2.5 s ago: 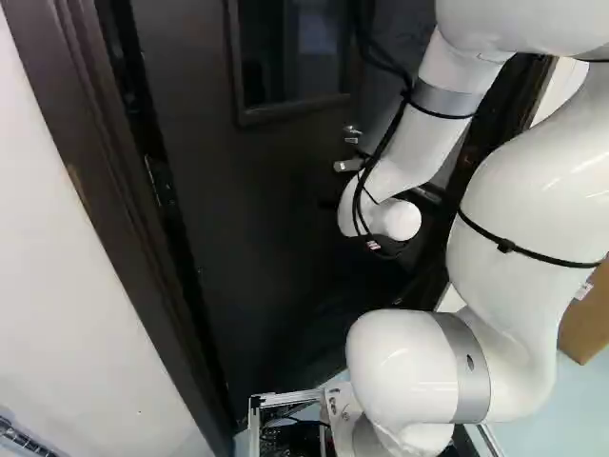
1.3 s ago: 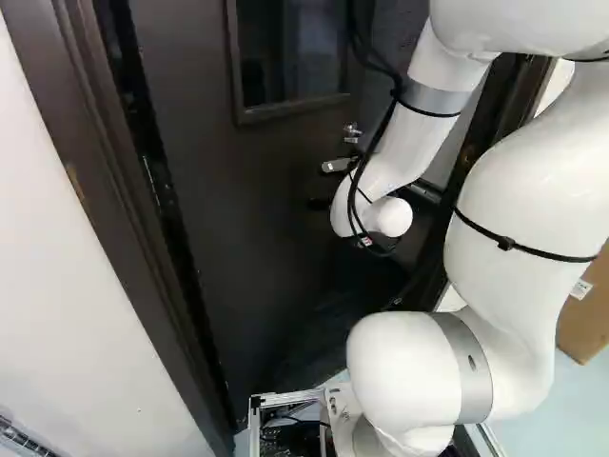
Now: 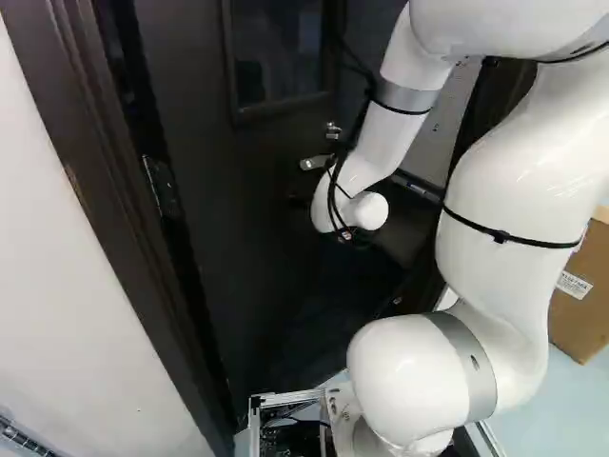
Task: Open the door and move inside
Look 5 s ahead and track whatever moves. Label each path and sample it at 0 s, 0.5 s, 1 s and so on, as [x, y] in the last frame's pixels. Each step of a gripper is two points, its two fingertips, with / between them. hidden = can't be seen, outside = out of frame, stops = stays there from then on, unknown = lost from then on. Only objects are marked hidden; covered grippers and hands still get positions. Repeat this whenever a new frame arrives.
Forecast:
dark brown door with window: [246, 181] [242, 181] [237, 181] [232, 181] [225, 181] [219, 182] [211, 183] [203, 185] [195, 186] [188, 187] [180, 188]
robot's right gripper: [290, 196]/[324, 187] [288, 192]/[322, 186] [280, 191]/[314, 185] [272, 191]/[307, 184] [264, 190]/[298, 183] [255, 190]/[289, 183] [245, 190]/[279, 182] [234, 190]/[268, 181] [223, 190]/[258, 181] [213, 190]/[248, 180] [203, 191]/[237, 180]

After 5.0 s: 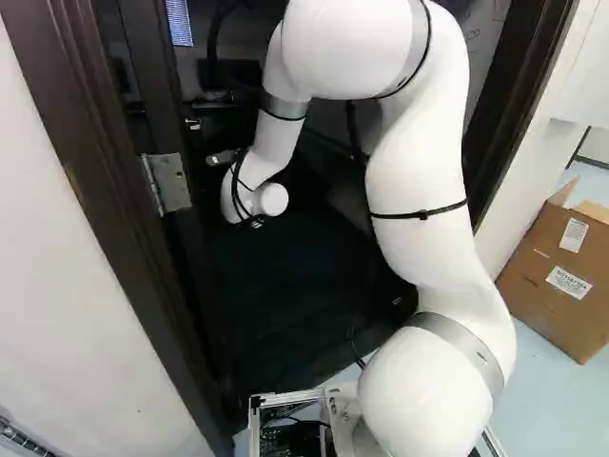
robot's right gripper: [203, 191]/[237, 180] [198, 191]/[232, 179] [196, 191]/[230, 179] [195, 191]/[230, 179] [200, 190]/[234, 179] [215, 188]/[248, 178] [229, 187]/[262, 177] [243, 186]/[276, 177] [248, 185]/[281, 177] [256, 185]/[290, 177] [272, 186]/[307, 180]

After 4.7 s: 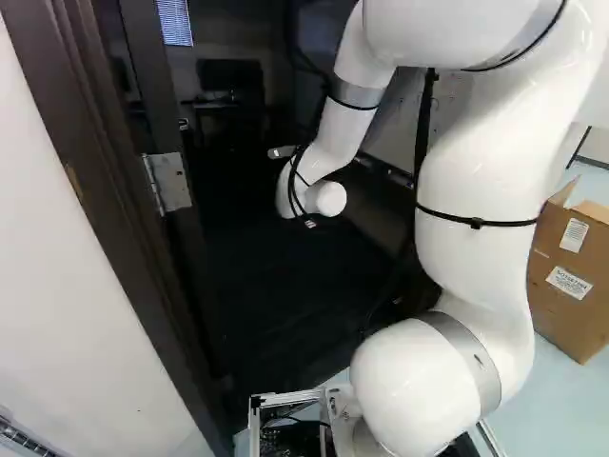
dark brown door with window: [175, 189] [175, 189] [175, 189] [175, 189] [175, 189] [174, 189] [174, 189] [167, 191] [152, 195] [155, 195] [161, 196]
robot's right gripper: [262, 185]/[295, 178] [280, 188]/[316, 182] [299, 196]/[338, 192] [311, 203]/[351, 201] [315, 207]/[356, 205] stops

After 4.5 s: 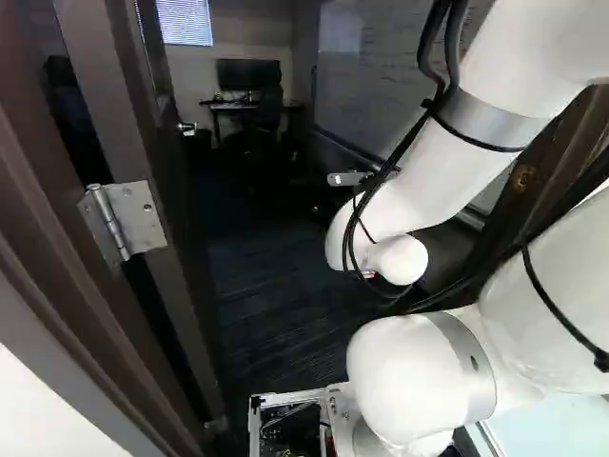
dark brown door with window: [155, 195] [161, 196] [165, 198] [160, 201] [134, 208] [124, 218] [116, 227] [113, 231] [109, 234] [104, 239] [97, 245]

